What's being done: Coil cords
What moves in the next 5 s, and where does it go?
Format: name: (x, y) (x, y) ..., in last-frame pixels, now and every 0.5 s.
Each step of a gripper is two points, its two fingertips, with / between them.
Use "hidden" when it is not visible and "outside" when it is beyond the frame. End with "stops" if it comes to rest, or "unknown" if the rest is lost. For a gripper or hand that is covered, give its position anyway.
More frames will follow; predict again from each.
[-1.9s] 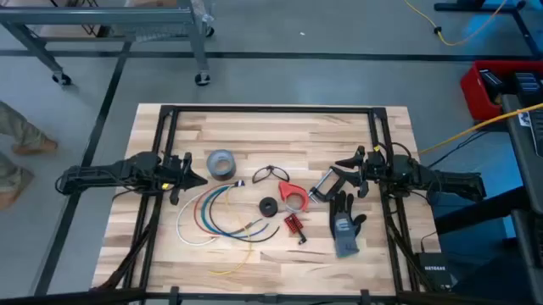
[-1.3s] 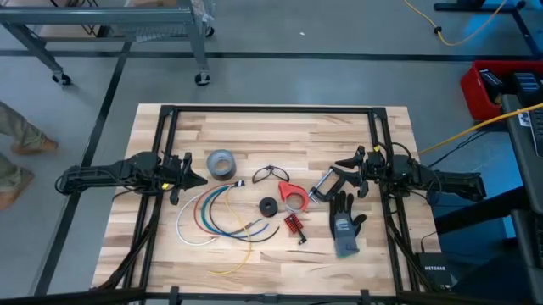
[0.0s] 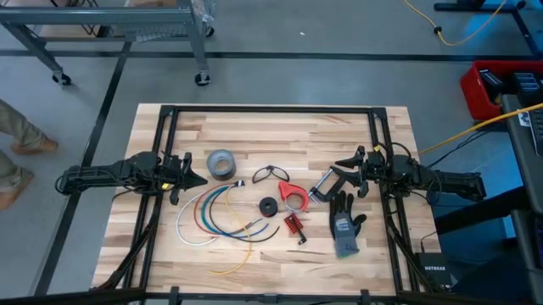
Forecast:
robot's left gripper: (208, 183)/(208, 183) (208, 183)/(208, 183) (208, 182)/(208, 183) (209, 174)/(209, 175) (209, 169)/(209, 169) (209, 169)/(209, 169) (209, 168)/(209, 168) (200, 168)/(200, 168) (220, 175)/(220, 175) (240, 196)/(240, 197) (252, 203)/(256, 207)

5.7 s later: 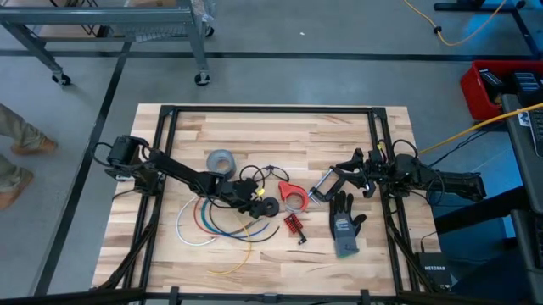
robot's left gripper: (260, 211)/(266, 214) (261, 205)/(267, 208) (268, 207)/(272, 209) (270, 208)/(271, 208) (269, 196)/(269, 197) (270, 200)/(270, 200) (268, 202)/(268, 202) (268, 200)/(268, 200) (269, 202)/(269, 202) (276, 203)/(275, 203) (276, 203)/(276, 203)
robot's right gripper: (337, 175)/(335, 167) (338, 176)/(335, 168) (338, 176)/(335, 168) (338, 176)/(335, 168) (334, 173)/(333, 164) (309, 178)/(308, 167) (287, 184)/(283, 173) (282, 202)/(277, 191) (276, 199)/(271, 188) (276, 200)/(271, 189) (278, 202)/(273, 192)

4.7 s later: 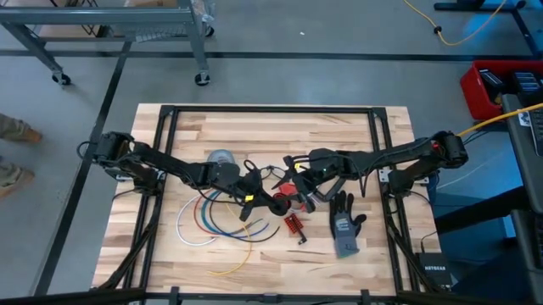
robot's right gripper: (278, 202)/(273, 191) (278, 203)/(274, 197) (274, 202)/(274, 202) (278, 190)/(277, 187) (281, 202)/(277, 193) (278, 205)/(274, 196) (278, 205)/(273, 196) (275, 210)/(270, 201) (276, 211)/(271, 203) stops

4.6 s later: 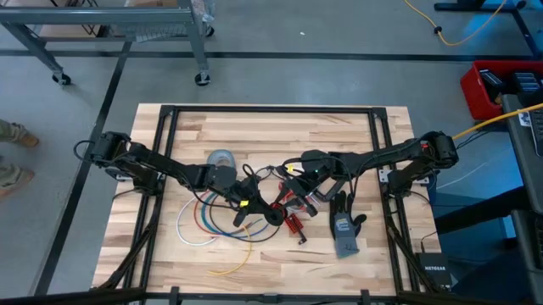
robot's right gripper: (277, 213)/(273, 208) (274, 211)/(271, 206) (276, 213)/(272, 208) (274, 209)/(272, 204) (274, 209)/(272, 204) (273, 208)/(271, 203) (273, 208)/(271, 204) (272, 207)/(272, 206) (271, 207)/(271, 206) (267, 203)/(267, 203) (262, 184)/(262, 184)

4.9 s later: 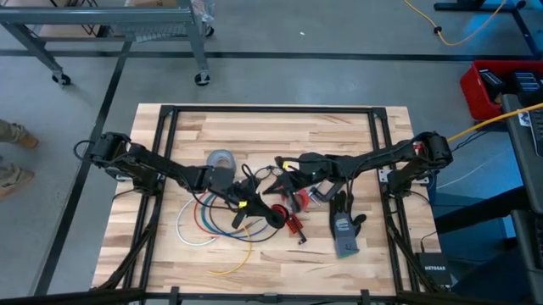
black spool of red wire: (277, 216) (260, 209) (243, 202) (244, 199) (244, 195) (246, 192) stops
robot's left gripper: (273, 215)/(272, 215) (263, 214)/(263, 214) (235, 202)/(235, 202) (237, 195)/(236, 195) (237, 195)/(237, 196) (240, 193)/(240, 193) (241, 188)/(241, 188) (246, 189)/(246, 189) (245, 189)/(245, 189) (245, 189)/(245, 189) (233, 177)/(232, 182)
robot's right gripper: (263, 192)/(263, 192) (261, 181)/(261, 180) (263, 187)/(263, 186) (261, 187)/(261, 186) (261, 189)/(261, 178) (258, 190)/(255, 174) (260, 194)/(256, 180) (256, 189)/(253, 175) (255, 189)/(253, 180) (255, 186)/(254, 185) (255, 189)/(255, 188)

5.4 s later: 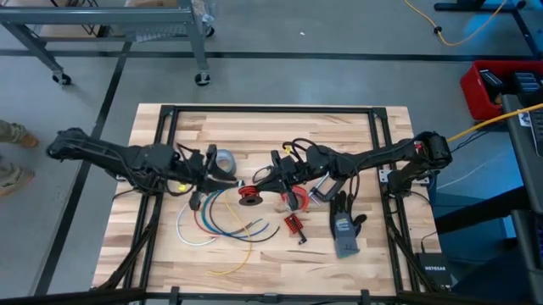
black spool of red wire: (249, 196) (250, 196) (250, 192) (250, 184) (250, 178) (250, 178) (249, 179) (249, 176) (248, 175) (248, 168) (248, 161)
robot's left gripper: (238, 181)/(237, 185) (240, 180)/(239, 184) (242, 177)/(241, 182) (244, 166)/(245, 177) (242, 170)/(242, 181) (244, 171)/(244, 182) (245, 172)/(245, 181) (244, 176)/(244, 176) (240, 174)/(240, 174) (236, 176)/(236, 176) (241, 184)/(241, 184)
robot's right gripper: (255, 188)/(255, 188) (256, 190)/(256, 189) (255, 186)/(255, 185) (255, 182)/(255, 182) (256, 173)/(256, 173) (255, 173)/(255, 172) (255, 172)/(255, 172) (255, 172)/(255, 171) (255, 172)/(255, 171) (255, 172)/(255, 172) (253, 154)/(253, 153)

